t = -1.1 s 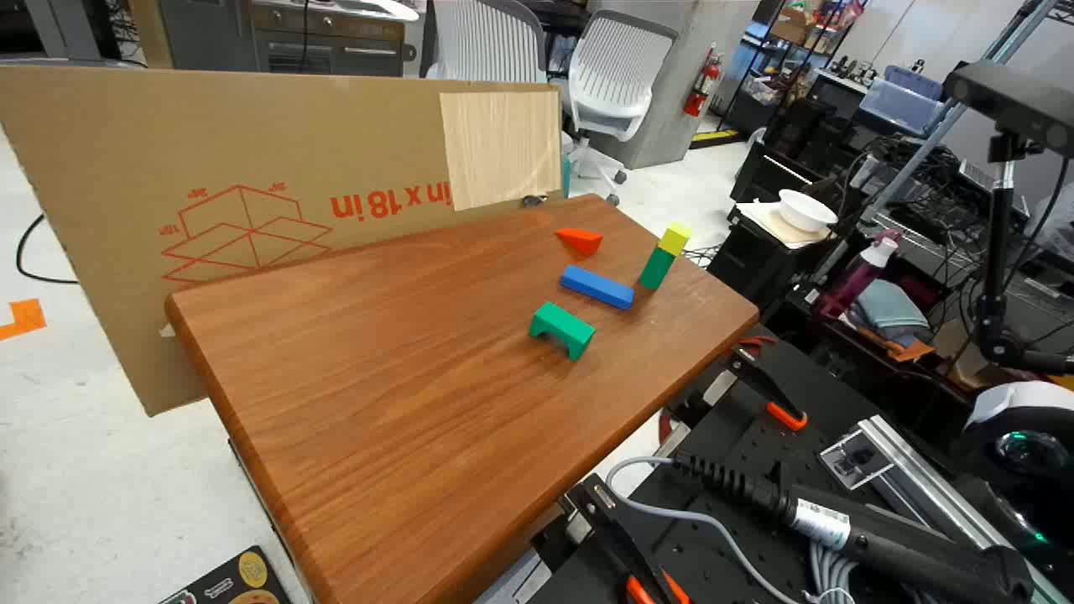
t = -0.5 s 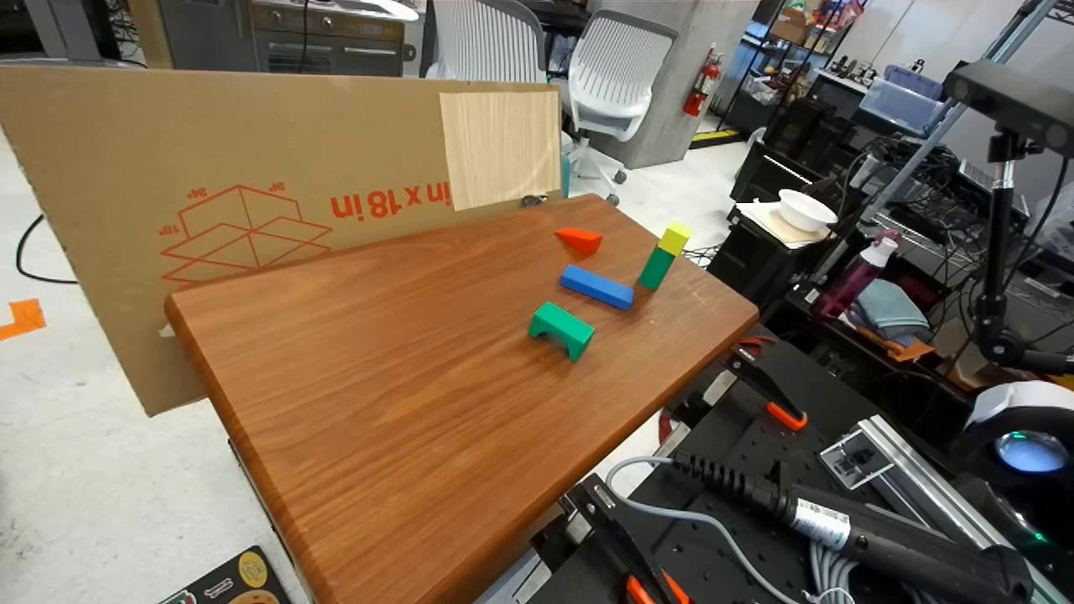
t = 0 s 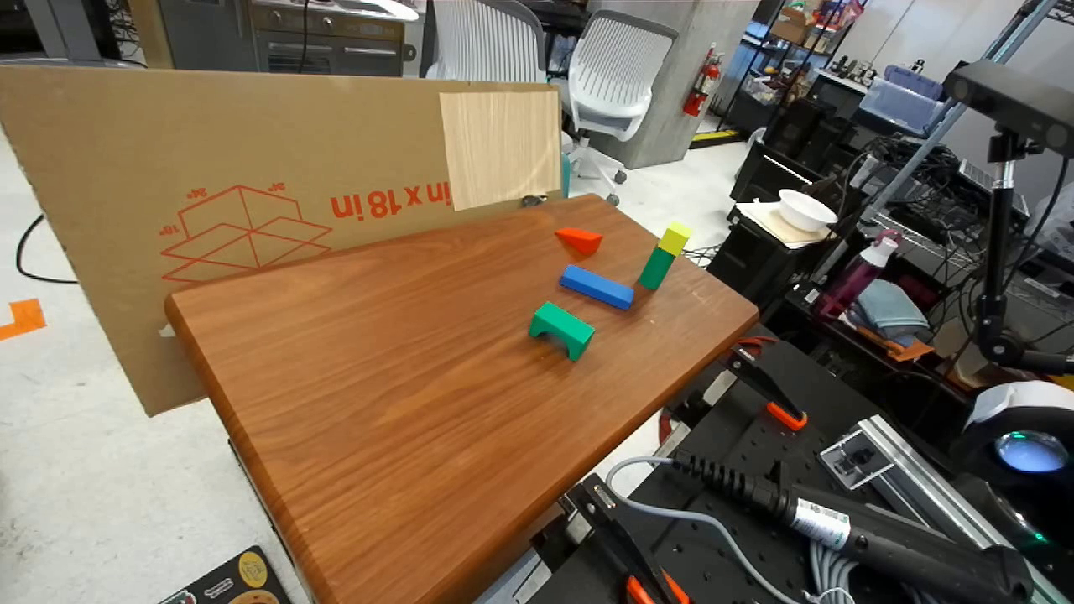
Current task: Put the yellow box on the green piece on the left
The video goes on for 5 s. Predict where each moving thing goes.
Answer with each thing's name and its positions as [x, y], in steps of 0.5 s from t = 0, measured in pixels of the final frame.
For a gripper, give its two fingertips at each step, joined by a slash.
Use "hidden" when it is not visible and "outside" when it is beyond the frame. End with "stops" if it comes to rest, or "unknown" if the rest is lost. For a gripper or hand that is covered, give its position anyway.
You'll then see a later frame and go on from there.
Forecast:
gripper: outside outside [874, 105]/[873, 122] [804, 172]/[797, 190] [762, 196]/[749, 215] [731, 218]/[716, 236] [708, 224]/[692, 242] [693, 221]/[678, 237] [699, 226]/[682, 240] [694, 226]/[676, 240] [683, 239]/[673, 247]

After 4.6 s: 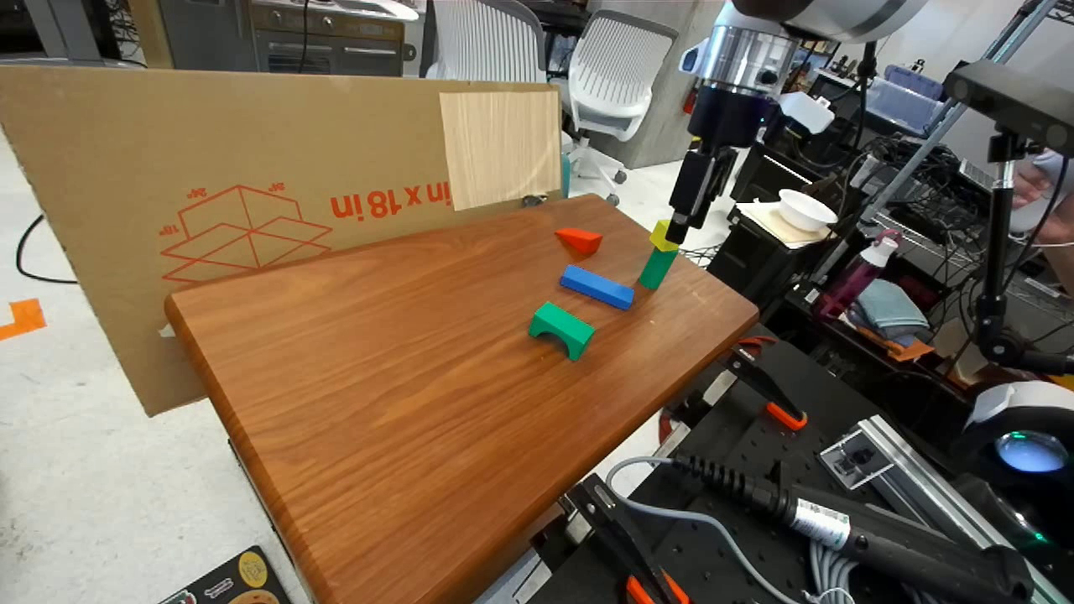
yellow cube: [666, 235] [668, 233] [669, 230] [661, 225] [635, 233] [602, 264] [576, 291] [573, 305] stops
gripper: [693, 227]/[675, 241] [682, 241]/[674, 248] [683, 237]/[677, 244] [678, 232]/[675, 240] [647, 245]/[645, 256] [611, 280]/[607, 295] [593, 301]/[586, 319] [590, 309]/[581, 326] [591, 309]/[576, 337] [605, 282]/[582, 327] [716, 208]/[706, 244]

